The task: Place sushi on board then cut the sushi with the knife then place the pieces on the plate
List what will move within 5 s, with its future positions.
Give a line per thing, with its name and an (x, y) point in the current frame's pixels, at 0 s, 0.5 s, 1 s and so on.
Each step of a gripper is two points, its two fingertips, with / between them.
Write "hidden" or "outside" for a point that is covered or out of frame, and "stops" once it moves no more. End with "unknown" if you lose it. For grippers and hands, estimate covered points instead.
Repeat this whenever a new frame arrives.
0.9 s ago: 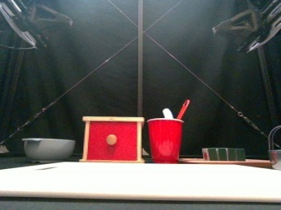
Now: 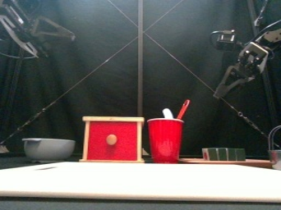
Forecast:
green toy sushi roll: (224, 154) (224, 154) (224, 154) (224, 154) (222, 148) (220, 141) (217, 131) (214, 121) (197, 121) (176, 132) (179, 134)
robot's left gripper: (65, 34)/(65, 34) (65, 36)/(65, 36) (65, 37)/(65, 37) (64, 39)/(64, 39) (64, 40)/(64, 39) (64, 40)/(64, 40) (63, 43)/(62, 43) (61, 46)/(61, 45) (61, 46)/(61, 46) (61, 47)/(61, 47) (60, 50)/(60, 50)
robot's right gripper: (215, 86)/(215, 86) (217, 104)/(216, 110) (218, 129)/(217, 130) (220, 144)/(219, 144) (220, 150)/(219, 149) (216, 126)/(217, 130) (211, 99)/(215, 112) (208, 99)/(213, 114) (194, 101)/(201, 117) (173, 114)/(181, 124) (170, 107)/(184, 118)

